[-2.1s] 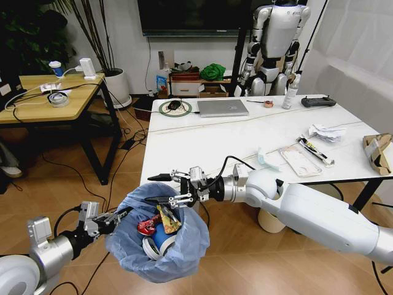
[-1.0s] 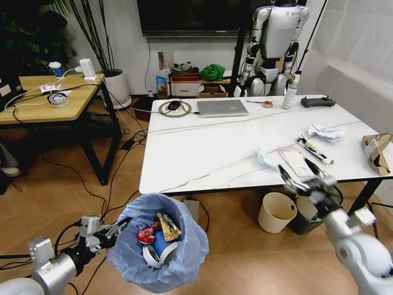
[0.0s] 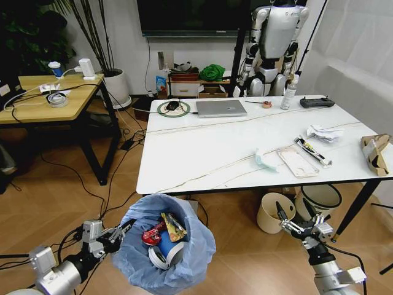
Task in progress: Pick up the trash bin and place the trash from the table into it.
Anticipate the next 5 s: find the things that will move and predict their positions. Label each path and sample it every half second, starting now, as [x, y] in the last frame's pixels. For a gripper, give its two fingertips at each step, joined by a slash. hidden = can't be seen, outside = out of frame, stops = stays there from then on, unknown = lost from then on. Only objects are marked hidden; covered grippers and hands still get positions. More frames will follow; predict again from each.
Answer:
trash bin with blue liner: [164, 244] [164, 244] [164, 244] [164, 244] [164, 244] [164, 244] [163, 244] [163, 244] [163, 246] [159, 247] [154, 248]
light blue face mask: [265, 160] [262, 160] [259, 160] [256, 160] [250, 160] [244, 161] [236, 161] [226, 161] [216, 161] [209, 161] [209, 161]
flat pale pink plastic package: [298, 162] [295, 162] [292, 162] [289, 162] [283, 162] [277, 163] [270, 163] [260, 163] [250, 162] [243, 162] [243, 162]
long black and white wrapper: [313, 152] [310, 152] [308, 152] [305, 152] [300, 152] [294, 152] [286, 152] [277, 152] [268, 151] [262, 151] [262, 151]
robot's left gripper: [133, 219]/[133, 219] [133, 219]/[133, 219] [133, 219]/[133, 219] [133, 219]/[133, 219] [133, 219]/[133, 219] [133, 219]/[133, 219] [133, 220]/[133, 220] [133, 219]/[133, 219] [133, 220]/[133, 220] [128, 224]/[128, 224] [123, 226]/[123, 226]
robot's right gripper: [302, 200]/[279, 204] [304, 200]/[281, 204] [304, 200]/[281, 203] [303, 200]/[281, 203] [304, 200]/[282, 203] [305, 200]/[282, 203] [304, 200]/[282, 203] [305, 200]/[283, 203] [304, 200]/[282, 203] [290, 186]/[268, 193] [265, 153]/[246, 166]

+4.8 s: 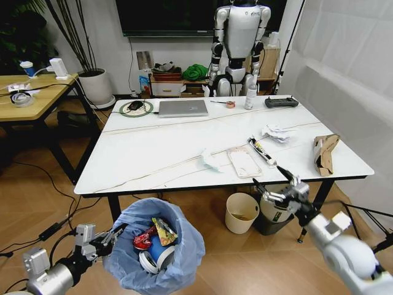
trash bin with blue liner: [154, 248] [153, 248] [153, 249] [152, 249] [153, 248] [158, 247] [163, 246] [165, 245] stops
light blue face mask: [209, 161] [209, 161] [209, 161] [210, 161] [211, 160] [201, 155] [192, 149] [163, 207] [156, 219] [160, 230] [159, 242]
robot's left gripper: [124, 223]/[124, 223] [122, 229]/[122, 229] [123, 228]/[123, 228] [123, 226]/[123, 226] [123, 225]/[123, 225] [125, 225]/[125, 225] [133, 222]/[133, 222] stops
robot's right gripper: [275, 166]/[255, 178] [238, 147]/[222, 159] [222, 153]/[207, 165] [221, 157]/[208, 167] [216, 160]/[210, 164] [212, 159]/[212, 159] [202, 158]/[202, 158] [173, 220]/[173, 220] [165, 222]/[165, 222] [160, 214]/[164, 229] [175, 156]/[168, 183]

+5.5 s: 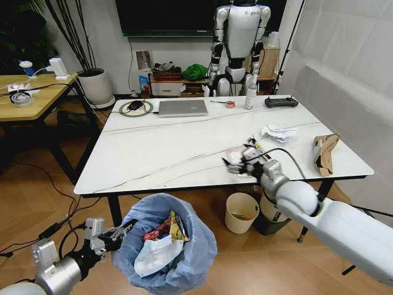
flat pale pink plastic package: [243, 162] [243, 162] [243, 162] [244, 161] [240, 159] [231, 150] [214, 134] [175, 141] [133, 175] [121, 204] [122, 211]
robot's right gripper: [241, 146]/[222, 158] [252, 160]/[234, 171] [255, 161]/[239, 172] [252, 164]/[245, 169] [246, 167]/[246, 167] [243, 159]/[243, 159] [232, 134]/[232, 134] [195, 152]/[195, 152] [158, 173]/[158, 173] [155, 202]/[155, 202] [156, 204]/[156, 204]

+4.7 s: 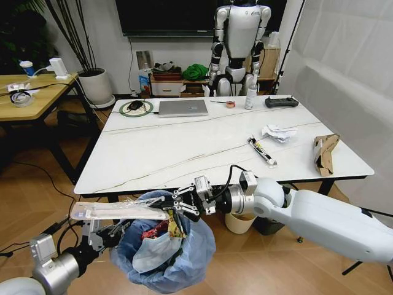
trash bin with blue liner: [163, 242] [157, 241] [152, 241] [150, 240] [150, 240] [150, 240] [153, 241] [160, 240] stops
light blue face mask: [157, 252] [152, 252] [147, 252] [145, 252] [145, 252] [145, 252] [149, 253] [154, 254] stops
flat pale pink plastic package: [119, 211] [124, 211] [129, 211] [134, 216] [138, 223] [142, 231] [146, 236] [152, 235] stops
robot's left gripper: [133, 217]/[133, 217] [126, 219]/[127, 219] [121, 220]/[121, 220] [119, 220]/[120, 220] [120, 220]/[120, 220] [120, 220]/[120, 220] [123, 220]/[123, 220] [130, 217]/[130, 217] stops
robot's right gripper: [152, 205]/[152, 205] [159, 203]/[159, 203] [162, 209]/[162, 210] [156, 208]/[156, 208] [159, 208]/[159, 208] [160, 204]/[158, 213] [172, 169]/[165, 186] [257, 134]/[239, 142] [272, 147]/[256, 153] [273, 150]/[257, 156] [271, 154]/[260, 157]

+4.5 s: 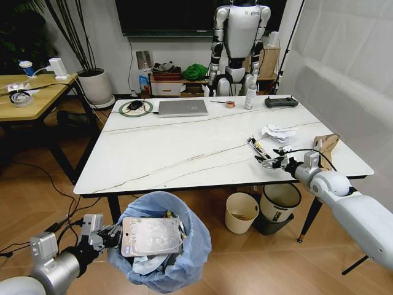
trash bin with blue liner: [160, 242] [159, 241] [158, 240] [157, 240] [157, 240] [159, 240] [160, 240] [158, 238] [156, 236] [156, 235] [147, 234]
light blue face mask: [154, 256] [153, 255] [152, 254] [152, 253] [152, 253] [153, 254] [154, 254] [152, 252] [150, 250] [150, 248] [142, 247]
flat pale pink plastic package: [152, 237] [151, 236] [150, 235] [149, 235] [150, 235] [150, 235] [151, 236] [150, 234] [148, 232] [147, 231] [140, 230]
long black and white wrapper: [262, 151] [260, 151] [259, 150] [258, 150] [226, 136] [188, 138] [145, 152] [133, 181] [125, 186] [129, 187] [122, 187]
robot's left gripper: [130, 218]/[130, 218] [128, 218]/[128, 218] [128, 218]/[128, 218] [128, 217]/[128, 217] [128, 217]/[128, 217] [129, 217]/[129, 217] [129, 218]/[129, 218] [128, 217]/[128, 217] [125, 215]/[125, 215] [125, 215]/[125, 214] [117, 213]/[117, 213]
robot's right gripper: [273, 150]/[257, 156] [271, 154]/[260, 157] [268, 157]/[266, 158] [264, 155]/[264, 155] [239, 138]/[239, 138] [189, 149]/[189, 149] [169, 167]/[169, 167] [160, 189]/[160, 189] [153, 195]/[153, 195] [155, 196]/[155, 196] [147, 197]/[147, 198]

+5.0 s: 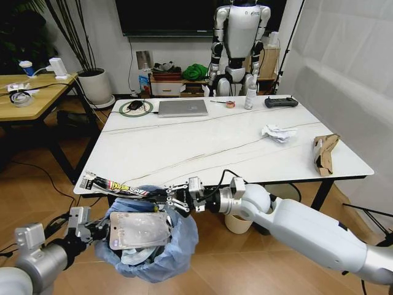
trash bin with blue liner: [147, 234] [146, 234] [147, 234] [151, 235] [154, 237] [155, 238] [156, 238] stops
light blue face mask: [142, 247] [142, 247] [143, 247] [147, 249] [149, 251] [151, 252] [152, 253] stops
flat pale pink plastic package: [140, 230] [140, 230] [141, 231] [144, 233] [146, 235] [148, 235] [149, 236] stops
long black and white wrapper: [122, 187] [130, 207] [138, 221] [146, 223] [148, 225] [150, 225] [152, 225] stops
robot's left gripper: [117, 213]/[117, 213] [116, 213]/[116, 213] [116, 213]/[117, 213] [121, 215]/[121, 215] [123, 216]/[123, 216] [124, 219]/[124, 219] [125, 218]/[126, 218] stops
robot's right gripper: [147, 197]/[147, 198] [148, 197]/[148, 199] [151, 189]/[148, 207] [195, 141]/[182, 158] [253, 148]/[239, 157] [290, 176]/[272, 183] [286, 189]/[268, 195] [287, 188]/[269, 194] stops

